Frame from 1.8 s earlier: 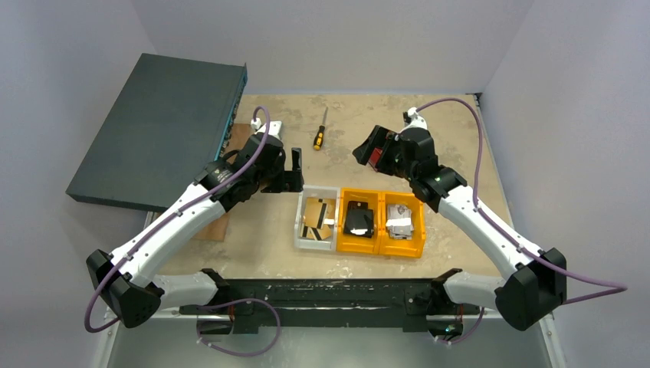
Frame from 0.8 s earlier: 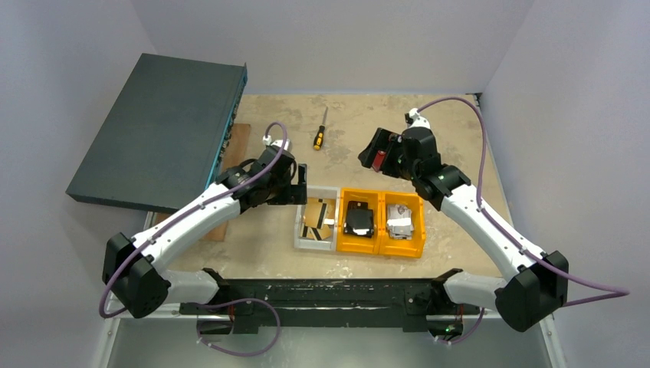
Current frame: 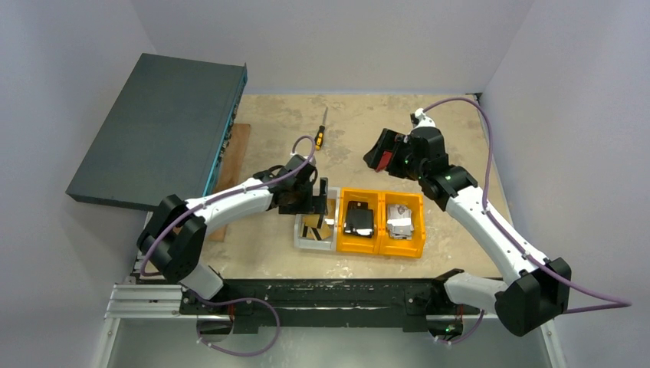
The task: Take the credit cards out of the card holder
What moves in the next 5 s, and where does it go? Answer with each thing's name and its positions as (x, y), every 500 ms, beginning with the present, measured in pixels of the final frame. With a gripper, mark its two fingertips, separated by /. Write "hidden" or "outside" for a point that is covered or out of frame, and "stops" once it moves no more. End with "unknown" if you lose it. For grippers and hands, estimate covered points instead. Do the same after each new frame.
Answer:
red card holder: (382, 158) (382, 158) (382, 158) (382, 158) (382, 158) (382, 158) (382, 158) (382, 158) (381, 160) (338, 200) (326, 213)
joined white and yellow bins: (360, 222) (397, 224) (425, 226) (437, 229) (446, 231) (456, 234) (462, 237) stops
robot's left gripper: (299, 213)/(327, 213) (340, 204)/(369, 201) (336, 193)/(365, 189) (281, 178)/(313, 171) (275, 180)/(306, 175) (276, 181)/(308, 177) (277, 181)/(308, 177) (270, 184)/(302, 182) (266, 188)/(298, 187) (266, 199)/(297, 198) (272, 214)/(302, 213)
robot's right gripper: (366, 156)/(393, 164) (382, 158)/(409, 168) (383, 159)/(410, 170) (327, 194)/(354, 198) (334, 198)/(360, 204) (370, 177)/(395, 188) (375, 170)/(401, 180) (376, 144)/(401, 154) (385, 147)/(399, 152) (345, 175)/(357, 176) (324, 189)/(346, 187)

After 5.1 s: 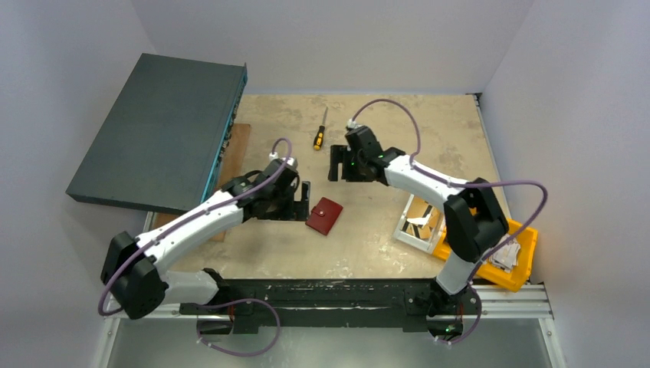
red card holder: (324, 216) (324, 217) (324, 218) (324, 218) (328, 218) (318, 217) (318, 218) (310, 220) stops
robot's left gripper: (278, 216)/(308, 217) (315, 205)/(328, 208) (321, 211)/(329, 213) (322, 211)/(323, 211) (322, 210)/(323, 210) (318, 203)/(319, 202) (314, 206)/(315, 206) (286, 220)/(287, 220) (295, 222)/(296, 222) (297, 224)/(298, 224) (284, 217)/(291, 216)
robot's right gripper: (330, 177)/(353, 177) (353, 185)/(370, 189) (351, 191)/(367, 194) (345, 206)/(358, 209) (333, 210)/(345, 212) (329, 205)/(349, 209) (332, 201)/(352, 204) (333, 202)/(350, 204) (328, 209)/(341, 210) (322, 214)/(331, 214) (306, 218)/(315, 218)

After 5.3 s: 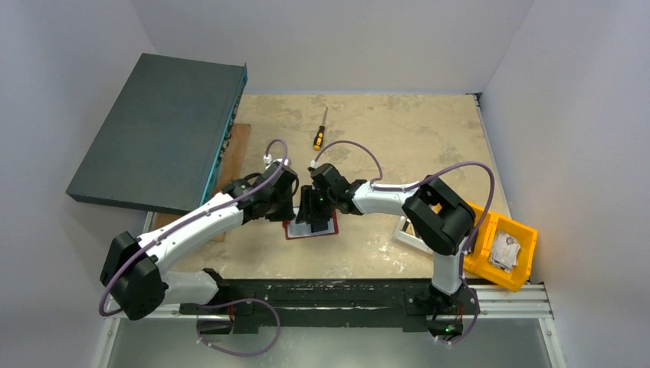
red card holder: (311, 223) (311, 223) (311, 223) (312, 223) (314, 222) (316, 222) (318, 222) (319, 222) (322, 224) stops
robot's left gripper: (289, 216)/(293, 216) (303, 214)/(304, 213) (309, 217)/(311, 217) (312, 220)/(314, 220) (313, 220)/(316, 219) (316, 220)/(318, 219) (319, 219)/(320, 219) (318, 221)/(319, 220) (321, 222)/(321, 222) (322, 228)/(324, 227) (323, 228)/(325, 227)
robot's right gripper: (297, 221)/(306, 221) (304, 222)/(313, 222) (314, 215)/(324, 216) (326, 213)/(332, 212) (331, 214)/(333, 214) (331, 213)/(333, 213) (334, 212)/(335, 212) (336, 213)/(337, 213) (343, 222)/(345, 222) stops

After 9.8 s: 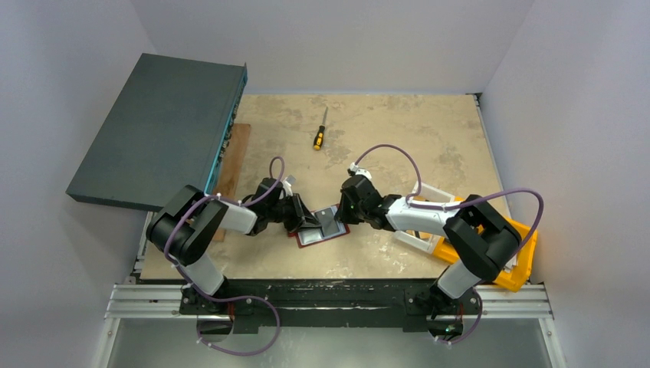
black credit card: (327, 223) (326, 222) (323, 221) (319, 222) (313, 224) (306, 226) (304, 223) (314, 197) (323, 188) (324, 185) (334, 188)
robot's left gripper: (319, 225)/(321, 224) (320, 225)/(321, 224) (317, 224)/(317, 224) (311, 225)/(312, 225) (306, 228)/(307, 227) (299, 227)/(300, 226) (299, 221)/(300, 221) (307, 198)/(308, 197) (315, 187)/(315, 187) (315, 186)/(315, 186) (304, 195)/(315, 189)
robot's right gripper: (337, 219)/(338, 219) (335, 219)/(336, 219) (334, 219)/(335, 219) (332, 218)/(333, 218) (332, 218)/(333, 218) (332, 216)/(333, 216) (324, 208)/(341, 208) (327, 183)/(341, 185) (324, 180)/(328, 180) (324, 182)/(325, 182) (335, 184)/(335, 184)

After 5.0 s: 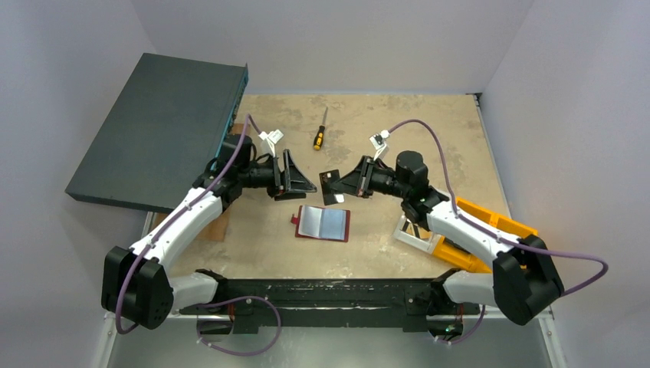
black credit card: (331, 187) (389, 197) hidden hidden (460, 230) (462, 236) stops
robot's left gripper: (306, 195)/(316, 189) (302, 206)/(320, 204) (302, 209)/(320, 207) (303, 211)/(322, 209) (303, 211)/(322, 209) (302, 211)/(321, 209) (311, 216)/(333, 220) (320, 222)/(336, 227) (326, 224)/(336, 228) (332, 224)/(334, 225) (325, 225)/(326, 225)
robot's right gripper: (331, 185)/(332, 185) (384, 186)/(385, 186) (437, 201)/(438, 201) (463, 211)/(464, 212) (465, 210)/(474, 216) (454, 200)/(480, 217) (408, 181)/(435, 198) (382, 184)/(408, 196) (380, 184)/(406, 195) (376, 190)/(401, 201) (354, 203)/(375, 210)

